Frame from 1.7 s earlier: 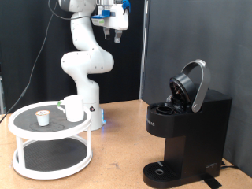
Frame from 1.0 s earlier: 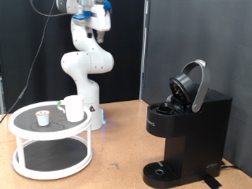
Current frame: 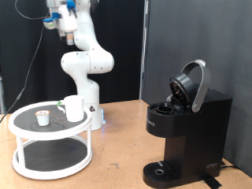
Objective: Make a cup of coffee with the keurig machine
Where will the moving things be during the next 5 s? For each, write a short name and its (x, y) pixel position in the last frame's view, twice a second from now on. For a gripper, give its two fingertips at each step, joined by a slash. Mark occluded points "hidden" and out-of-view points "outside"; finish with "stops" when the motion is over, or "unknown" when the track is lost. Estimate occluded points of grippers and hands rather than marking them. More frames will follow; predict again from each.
white coffee pod with orange rim: (43, 118) (43, 118) (43, 118) (43, 118) (43, 118) (43, 118) (43, 118) (43, 118) (43, 117) (44, 110) (46, 96)
gripper: (64, 42)/(69, 44) (43, 42)/(47, 45) (42, 45)/(45, 49) (41, 64)/(43, 68) (37, 81)/(39, 86) (37, 96)/(39, 103) (38, 105)/(40, 112) (40, 111)/(42, 119) (42, 114)/(43, 118) (44, 105)/(45, 109) (43, 95)/(44, 99)

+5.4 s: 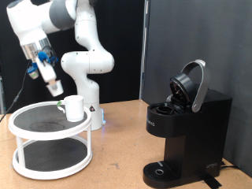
white coffee pod with orange rim: (55, 88) (74, 77) (86, 71) (105, 62) (117, 58) (140, 56) (155, 60) (157, 70) (162, 85) (160, 95) (161, 101)
gripper: (54, 86)/(55, 89) (75, 74)/(77, 76) (83, 71)/(85, 72) (103, 62)/(106, 63) (113, 58)/(115, 59) (135, 56)/(139, 56) (153, 58)/(158, 58) (153, 68)/(158, 69) (158, 83)/(163, 85) (156, 92)/(161, 95) (156, 99)/(161, 102)

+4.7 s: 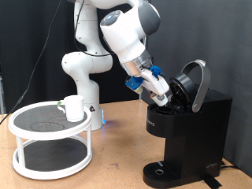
white coffee pod with orange rim: (159, 98) (162, 103) (164, 108) stops
gripper: (155, 95)/(160, 98) (157, 101)/(162, 104) (157, 103)/(163, 107) (157, 103)/(167, 109) (154, 91)/(165, 95) (154, 78)/(163, 80) (151, 56)/(158, 56) (153, 48)/(160, 46) (170, 38)/(180, 36) (183, 39)/(195, 37) (190, 36)/(203, 35)

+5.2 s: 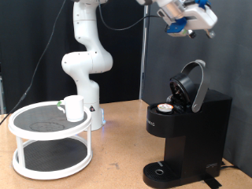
black Keurig lid with silver handle: (189, 86) (189, 86) (189, 86) (189, 86) (189, 86) (188, 86) (184, 86) (179, 89) (176, 95) (173, 101) (172, 103)
gripper: (195, 37)/(210, 37) (203, 43)/(218, 44) (205, 49)/(221, 50) (206, 55)/(214, 56) (207, 60)/(207, 60) (204, 63)/(204, 63) (196, 61)/(196, 61) (178, 64)/(178, 64) (163, 73)/(163, 73) (153, 88)/(153, 88) (154, 99)/(154, 99)

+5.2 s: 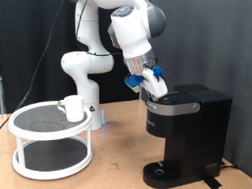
gripper: (154, 99)/(154, 99) (160, 96)/(160, 96) (166, 87)/(166, 87) (154, 83)/(154, 83) (144, 82)/(144, 82) (133, 81)/(133, 81) (126, 79)/(126, 79) (111, 75)/(111, 75) (95, 70)/(95, 70) (87, 68)/(87, 68) (69, 60)/(69, 60)

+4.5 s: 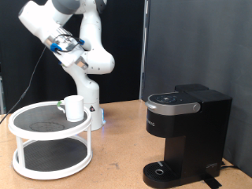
white mug with green-taped handle: (73, 108) (73, 108) (73, 108) (73, 108) (73, 108) (73, 108) (73, 108) (73, 108) (73, 107) (73, 106) (72, 98)
gripper: (87, 68)/(87, 68) (69, 60)/(69, 60) (60, 60)/(60, 60) (59, 69)/(59, 69) (59, 83)/(59, 83) (61, 90)/(57, 95) (63, 97)/(58, 103) (63, 98)/(59, 105) (62, 100)/(59, 103) (60, 101)/(60, 101) (59, 94)/(59, 94)

